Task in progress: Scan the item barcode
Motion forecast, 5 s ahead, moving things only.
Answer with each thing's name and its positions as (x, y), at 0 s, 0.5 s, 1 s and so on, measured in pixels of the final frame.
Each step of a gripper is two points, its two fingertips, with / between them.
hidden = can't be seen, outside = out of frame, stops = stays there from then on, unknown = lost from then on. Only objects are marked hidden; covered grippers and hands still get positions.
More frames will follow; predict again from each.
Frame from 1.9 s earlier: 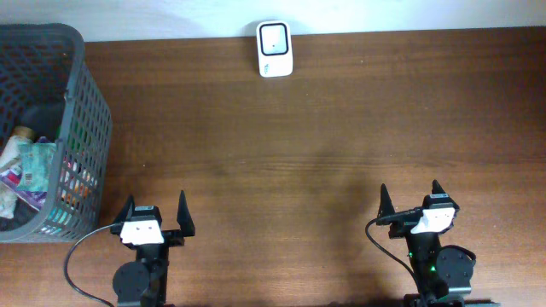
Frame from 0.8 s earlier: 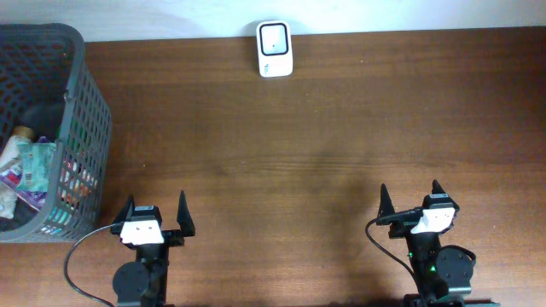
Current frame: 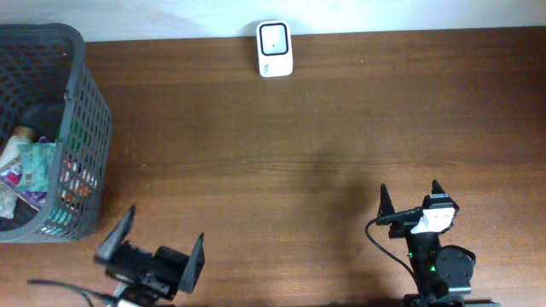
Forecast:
teal wipes packet: (36, 166) (36, 166) (36, 166) (36, 166) (36, 167) (30, 149) (40, 77) (242, 93) (296, 132) (299, 141) (299, 141)
robot's left gripper: (144, 194)/(202, 219) (118, 94)/(186, 132) outside/(29, 65) outside/(40, 156) (24, 178)/(55, 166) (47, 177)/(48, 177) outside (260, 86)/(261, 86) (290, 143)/(310, 139) (158, 39)/(205, 20) outside/(25, 124)

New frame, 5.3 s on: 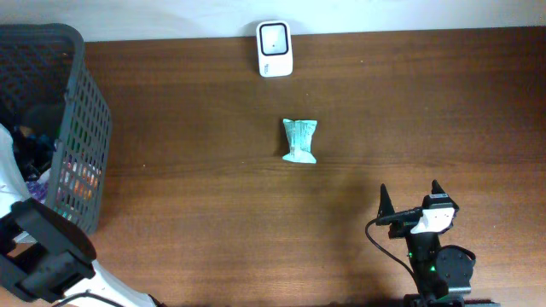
teal wipes packet: (299, 141) (299, 141) (299, 141) (299, 141) (299, 141) (306, 143) (315, 146) (333, 149) stops
purple and white packet: (32, 173) (33, 173) (36, 176) (9, 115) (148, 61) (226, 92) (276, 141) (284, 147) stops
green tissue pack: (57, 220) (57, 220) (61, 220) (69, 223) hidden hidden (71, 224) stops
robot's left gripper: (25, 199)/(61, 168) (27, 204)/(54, 169) (39, 201)/(52, 181) outside (122, 63)/(122, 62) (247, 107)/(247, 107) (264, 140)/(264, 140) (257, 132)/(288, 128) (80, 40)/(136, 19) (3, 163)/(32, 141) (60, 203)/(87, 187)

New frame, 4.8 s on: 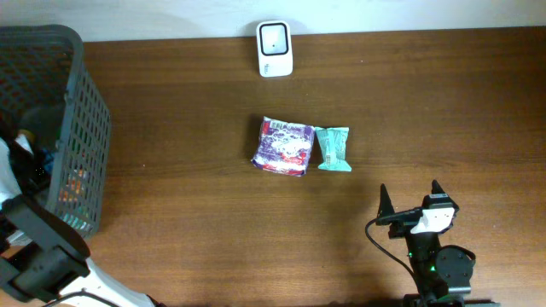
purple and white packet: (284, 147) (284, 147) (284, 147) (284, 147) (284, 147) (287, 147) (295, 149) stops
orange tissue pack: (72, 186) (75, 189) (92, 156) (126, 76) (220, 100) (235, 135) (255, 153) (258, 156) stops
robot's left gripper: (43, 202)/(70, 185) (64, 193)/(81, 183) (59, 183)/(59, 183) (47, 77)/(47, 77) (221, 99)/(221, 99) (230, 141)/(230, 141) (257, 153)/(258, 153) (178, 114)/(217, 108) (5, 134)/(57, 99) outside/(8, 132) outside/(12, 173)

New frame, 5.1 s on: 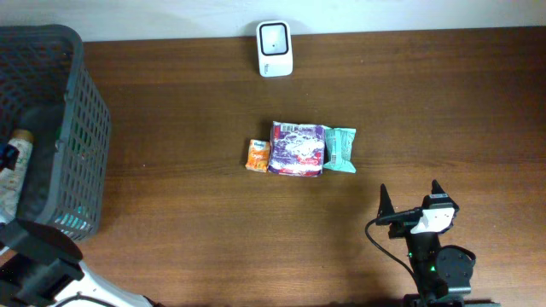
green tissue pack: (71, 224) (71, 224) (71, 223) (57, 204) (21, 113) (108, 81) (201, 116) (192, 151) (190, 160) stops
robot's left gripper: outside/(18, 172) (34, 228)/(64, 194) (60, 227)/(85, 199) (64, 211)/(70, 205) outside (119, 52)/(126, 49) (224, 113)/(234, 113) (220, 139)/(259, 140) (183, 148)/(216, 148) (185, 164)/(211, 153) (204, 157)/(204, 157)

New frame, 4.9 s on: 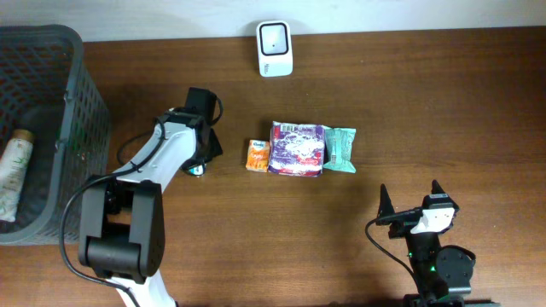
green tissue pack: (192, 162) hidden (260, 130) stops
white tube with gold cap: (12, 176) (12, 176) (12, 176) (12, 176) hidden hidden (12, 176) hidden hidden hidden (33, 126)
robot's left gripper: (200, 159)/(200, 159) (260, 137)/(263, 137) (223, 80)/(271, 83) outside/(58, 40) outside/(25, 129) (5, 156)/(48, 150) outside/(36, 174) outside/(30, 184) (16, 182)/(39, 181) (38, 176)/(38, 176) (5, 93)/(5, 93)

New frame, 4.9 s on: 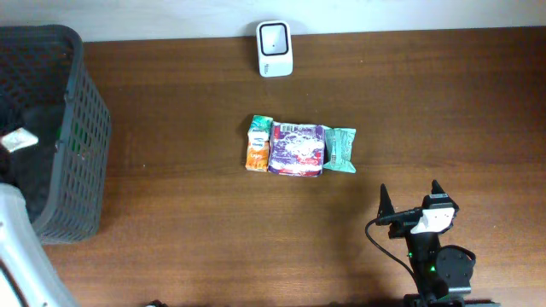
white tube with gold cap: (7, 128) (136, 121) (227, 125) (236, 145) stops
robot's left gripper: outside (152, 88)/(152, 88) (232, 131)/(232, 131) (229, 146)/(240, 146) (182, 81)/(213, 77) outside/(12, 64) (20, 132)/(54, 100) (34, 134)/(69, 107) (33, 142)/(69, 113) (22, 150)/(60, 118) (22, 128)/(54, 100)

